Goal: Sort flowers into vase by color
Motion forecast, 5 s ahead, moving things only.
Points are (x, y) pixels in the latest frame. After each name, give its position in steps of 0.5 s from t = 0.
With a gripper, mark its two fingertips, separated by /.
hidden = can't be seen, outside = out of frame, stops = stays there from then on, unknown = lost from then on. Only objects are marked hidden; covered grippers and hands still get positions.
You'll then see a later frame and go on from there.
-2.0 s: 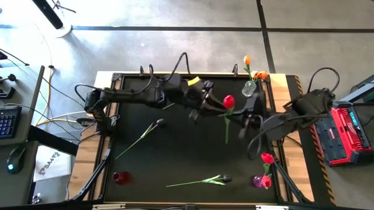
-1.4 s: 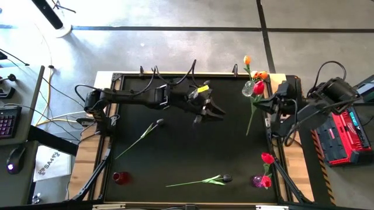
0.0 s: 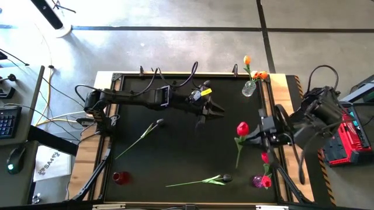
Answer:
red tulip: (241, 141) (247, 170) (259, 186) (271, 187) (272, 181) (273, 179) (277, 170) (277, 167) (283, 167) (286, 168) (285, 170)
left gripper: (225, 110)/(224, 116) (225, 109)/(224, 114) (225, 109)/(225, 115) (225, 111)/(225, 117) (225, 115)/(225, 121) (224, 115)/(224, 121) (224, 113)/(224, 119) (224, 111)/(224, 117) (223, 107)/(224, 113) (223, 104)/(224, 110) (222, 102)/(223, 108)
right gripper: (240, 141)/(240, 143) (247, 170)/(248, 173) (262, 185)/(263, 188) (276, 185)/(276, 188) (275, 178)/(276, 181) (277, 175)/(278, 178) (281, 162)/(283, 166) (281, 159)/(284, 164) (287, 159)/(289, 163) (289, 160)/(293, 164) (287, 161)/(294, 166)

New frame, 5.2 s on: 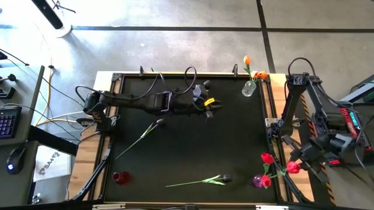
red tulip: (285, 170) (275, 175) (272, 180) stops
black tulip: (205, 181) (205, 181) (205, 181) (205, 181) (205, 181) (205, 181) (205, 179) (205, 178) (213, 158) (214, 131) (214, 126)
left gripper: (221, 101)/(223, 107) (218, 104)/(219, 109) (210, 120)/(209, 126) (205, 147)/(201, 155) (204, 165)/(200, 173) (201, 175)/(198, 184) (200, 176)/(198, 183) (200, 176)/(199, 179) (210, 157)/(209, 160) (209, 132)/(209, 135) (207, 129)/(206, 132)
right gripper: (287, 162)/(295, 167) (282, 166)/(291, 174) (291, 166)/(301, 174) (292, 135)/(302, 145) (281, 121)/(284, 132) (261, 126)/(263, 137) (250, 129)/(252, 141) (243, 129)/(244, 140) (245, 115)/(245, 125) (243, 116)/(243, 126) (231, 126)/(232, 138)

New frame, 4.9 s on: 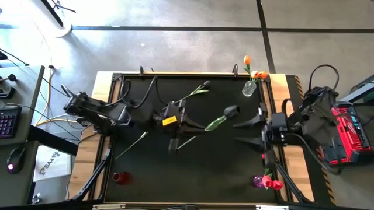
black tulip: (214, 125) (213, 128) (210, 131) (201, 130) (174, 131) (147, 132) (120, 156) (114, 160) (110, 157) (108, 155) (107, 151)
left gripper: (207, 129)/(206, 132) (208, 132)/(207, 134) (208, 133)/(207, 136) (201, 132)/(200, 134) (176, 133)/(174, 136) (150, 134)/(149, 137) (119, 159)/(118, 162) (112, 162)/(111, 165) (112, 157)/(111, 160) (112, 155)/(111, 157) (112, 151)/(110, 153)
right gripper: (233, 126)/(234, 139) (224, 124)/(224, 132) (214, 122)/(214, 127) (206, 122)/(207, 126) (213, 114)/(212, 121) (220, 106)/(216, 116) (217, 107)/(212, 117) (214, 108)/(209, 118) (212, 107)/(207, 117) (210, 109)/(206, 117) (210, 104)/(205, 112)

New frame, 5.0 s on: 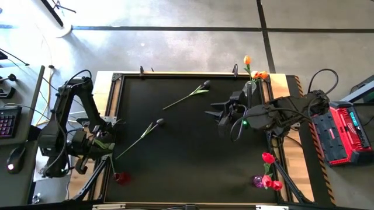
black tulip: (107, 151) (109, 155) (113, 159) (116, 160) stops
left gripper: (112, 151)/(110, 153) (113, 158)/(112, 161) (116, 161)/(114, 166) (117, 151)/(114, 164) (115, 156)/(111, 171) (119, 149)/(115, 162) (128, 125)/(125, 136) (146, 114)/(145, 124) (169, 105)/(168, 114) (177, 99)/(176, 108) (179, 97)/(179, 105)
right gripper: (210, 104)/(205, 112) (210, 105)/(204, 112) (210, 105)/(204, 113) (208, 109)/(203, 116) (207, 114)/(201, 121) (207, 121)/(202, 128) (208, 130)/(205, 138) (209, 133)/(206, 142) (220, 134)/(217, 144) (226, 125)/(223, 136) (226, 116)/(224, 127)

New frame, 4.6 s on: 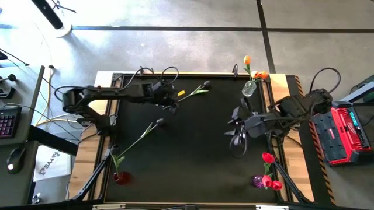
black tulip: (191, 94) (191, 94) (191, 94) (191, 94) (191, 94) (191, 94) (191, 94) (191, 95) (191, 96) (197, 89) (213, 78)
left gripper: (178, 98)/(176, 107) (180, 96)/(179, 105) (182, 95)/(182, 103) (183, 96)/(184, 102) (182, 98)/(183, 101) (181, 98)/(183, 101) (181, 98)/(182, 101) (181, 99)/(182, 101) (181, 99)/(182, 101) (186, 92)/(187, 95) (198, 88)/(198, 90)
right gripper: (227, 122)/(224, 134) (226, 115)/(224, 126) (226, 110)/(223, 120) (226, 109)/(224, 118) (226, 109)/(224, 118) (226, 109)/(224, 118) (226, 109)/(224, 118) (226, 108)/(224, 117) (227, 107)/(224, 117) (225, 110)/(222, 120) (224, 108)/(219, 115)

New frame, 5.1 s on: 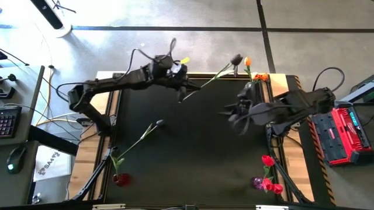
black tulip: (217, 76) (219, 68) (221, 82) (220, 93) (215, 101) (206, 108) (203, 107) (193, 91) (158, 75) (156, 100) (155, 113)
left gripper: (200, 87)/(200, 89) (205, 85)/(205, 88) (207, 96)/(206, 99) (208, 106)/(207, 110) (208, 112)/(206, 116) (206, 117)/(204, 120) (204, 115)/(203, 118) (192, 97)/(192, 100) (164, 84)/(165, 86) (161, 106)/(162, 108) (161, 119)/(162, 121)
right gripper: (224, 107)/(218, 113) (228, 93)/(223, 102) (224, 87)/(219, 95) (220, 90)/(216, 96) (214, 99)/(212, 104) (206, 107)/(204, 112) (206, 107)/(203, 113) (209, 100)/(207, 105) (220, 99)/(217, 107) (218, 112)/(216, 121) (203, 127)/(201, 136)

